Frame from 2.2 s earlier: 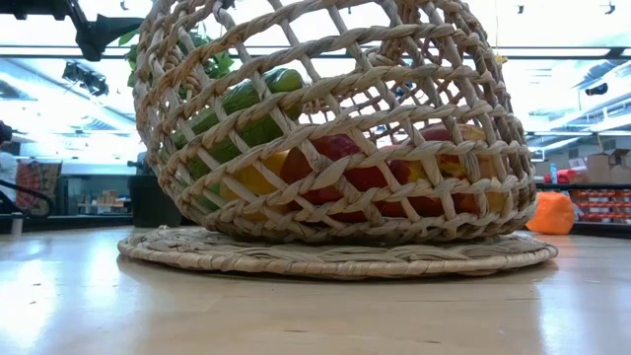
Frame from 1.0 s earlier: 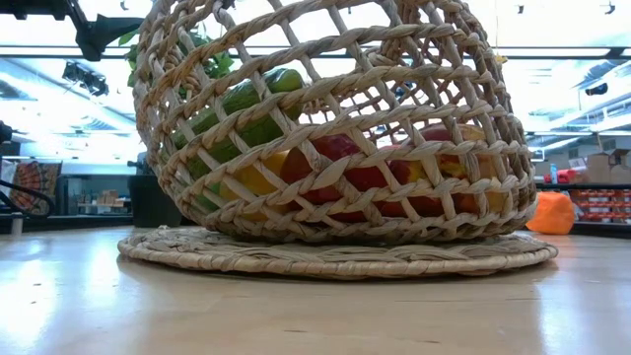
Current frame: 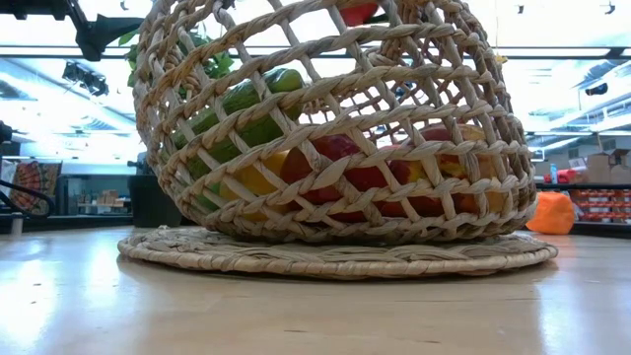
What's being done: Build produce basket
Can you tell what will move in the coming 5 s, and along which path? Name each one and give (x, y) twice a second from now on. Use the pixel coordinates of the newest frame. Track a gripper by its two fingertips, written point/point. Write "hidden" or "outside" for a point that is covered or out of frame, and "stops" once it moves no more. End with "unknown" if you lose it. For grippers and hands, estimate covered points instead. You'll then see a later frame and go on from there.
red tomato: (353, 1) hidden (283, 15) (285, 52) (291, 46) (299, 39) (297, 32) (289, 18) (277, 18) (295, 58) (354, 119)
robot's left gripper: (148, 20)/outside (148, 20)/outside (148, 20)/outside (148, 20)/outside (148, 20)/outside (148, 20)/outside (148, 19)/outside (171, 10)/outside (240, 37)/outside (258, 58)/outside (256, 16)/outside
robot's right gripper: outside/(363, 23) outside/(314, 10) outside/(303, 36) (294, 39)/(287, 64) (292, 23)/(290, 61) (315, 5)/(320, 55) (296, 10)/(305, 51) (291, 5)/(303, 45) outside/(295, 38) outside/(302, 10) outside

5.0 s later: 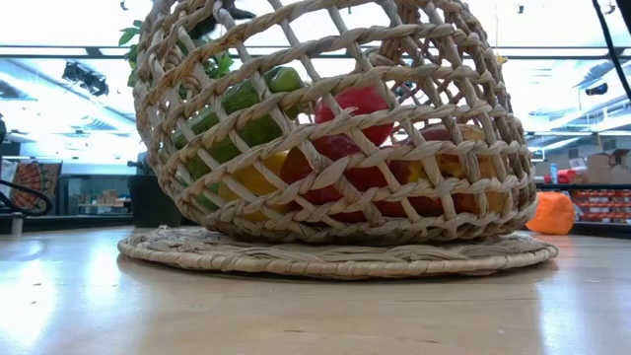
orange bell pepper: (549, 213) (549, 213) (549, 213) (549, 213) (550, 213) (551, 213) (548, 213) (537, 212) (503, 179) (454, 123) (437, 57)
robot's left gripper: (256, 16)/outside (171, 36)/outside (137, 44)/outside (130, 61)/(131, 10) (135, 90)/(142, 42) (125, 109)/(133, 69) (120, 117)/(132, 76) stops
robot's right gripper: outside (407, 5)/(425, 26) (475, 97)/(505, 103) (506, 157)/(541, 153) (510, 191)/(559, 186) (523, 208)/(574, 202) (528, 223)/(576, 217) (514, 221)/(555, 215) (500, 225)/(528, 223) (420, 131)/(438, 146) outside

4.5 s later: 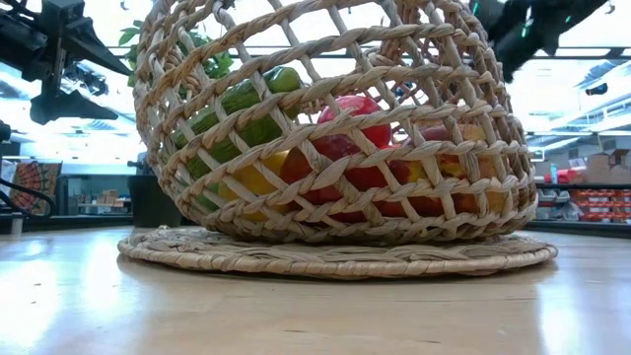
orange bell pepper: (454, 123) (437, 57) (418, 25) (411, 22) (406, 16) (406, 12) (400, 4) (338, 1) (270, 0) (274, 13) (280, 58)
robot's right gripper: (420, 131)/(438, 146) outside outside outside outside outside outside outside outside outside/(292, 20) (265, 36)/(300, 78)

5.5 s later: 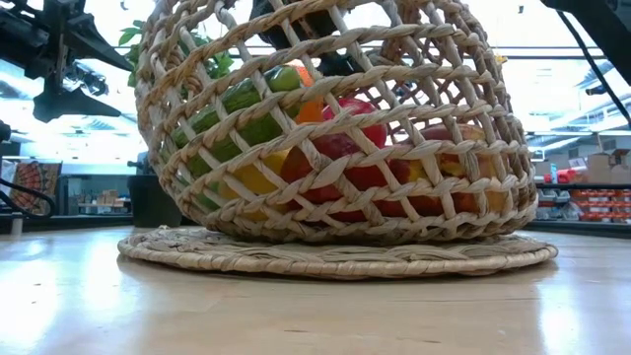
red tomato: (351, 130) (361, 126) (371, 122) stops
orange bell pepper: (290, 99) (324, 109) (359, 119) stops
robot's right gripper: (250, 33)/(298, 94) outside (362, 6)/(392, 31) (417, 96)/(446, 105) (438, 177)/(478, 179) (430, 168)/(470, 177) (431, 196)/(476, 208) (422, 211)/(468, 221) (421, 217)/(459, 225) (431, 220)/(452, 224) (423, 198)/(442, 204)

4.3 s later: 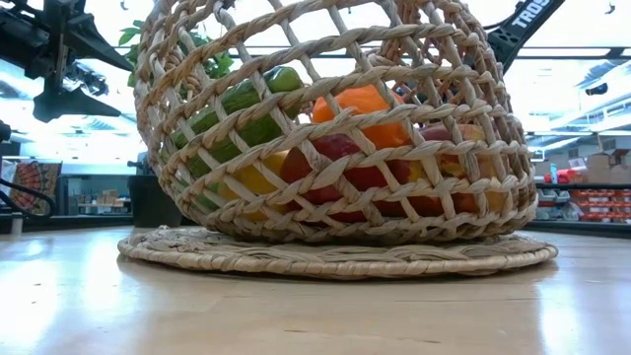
purple grape bunch: hidden hidden (426, 123) (419, 35) hidden hidden hidden (307, 1) (311, 19) (310, 89) (310, 118)
robot's right gripper: (429, 219)/(455, 224) (428, 215)/(448, 220) (396, 134)/(410, 147) outside outside outside outside outside outside outside/(292, 19) outside

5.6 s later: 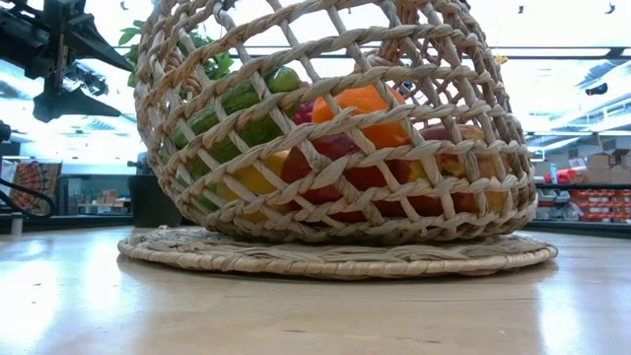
robot's left gripper: (123, 114)/(134, 71) (126, 152)/(141, 116) (117, 185)/(132, 152) stops
robot's right gripper: outside/(399, 2) outside/(422, 43) (431, 24)/(432, 75) (458, 46)/(452, 100) (482, 36)/(469, 93) (509, 34)/(489, 94) (500, 68)/(486, 119) stops

